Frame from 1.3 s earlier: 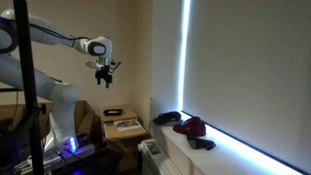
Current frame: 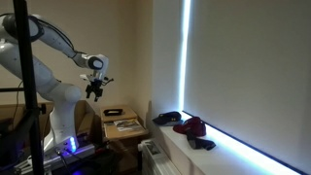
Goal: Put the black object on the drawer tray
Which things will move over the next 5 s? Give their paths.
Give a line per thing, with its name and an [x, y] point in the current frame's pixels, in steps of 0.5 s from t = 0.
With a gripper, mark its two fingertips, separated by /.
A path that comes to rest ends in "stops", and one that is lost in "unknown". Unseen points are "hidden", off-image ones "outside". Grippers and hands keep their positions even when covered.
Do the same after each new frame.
gripper: [96, 101]/[89, 99] [98, 106]/[92, 104] [98, 109]/[92, 107] [103, 113]/[100, 109] [110, 109]/[108, 105] [114, 114]/[113, 110] [115, 110]/[115, 106] [115, 114]/[115, 109] [118, 113]/[118, 109] [118, 115]/[119, 112] [118, 118]/[118, 115]

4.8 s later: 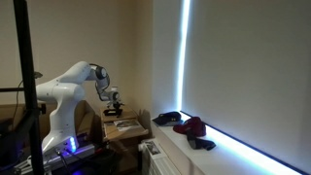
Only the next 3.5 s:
black rectangular object: [113, 112] [114, 112] [115, 112] [117, 117] [119, 121] [120, 124] [121, 125] [121, 126]
gripper: [118, 118]/[119, 114] [118, 118]/[119, 116] [120, 116]/[120, 116] [124, 115]/[124, 115] [124, 120]/[124, 120] [120, 132]/[121, 131] [122, 134]/[124, 132] [116, 129]/[121, 126]

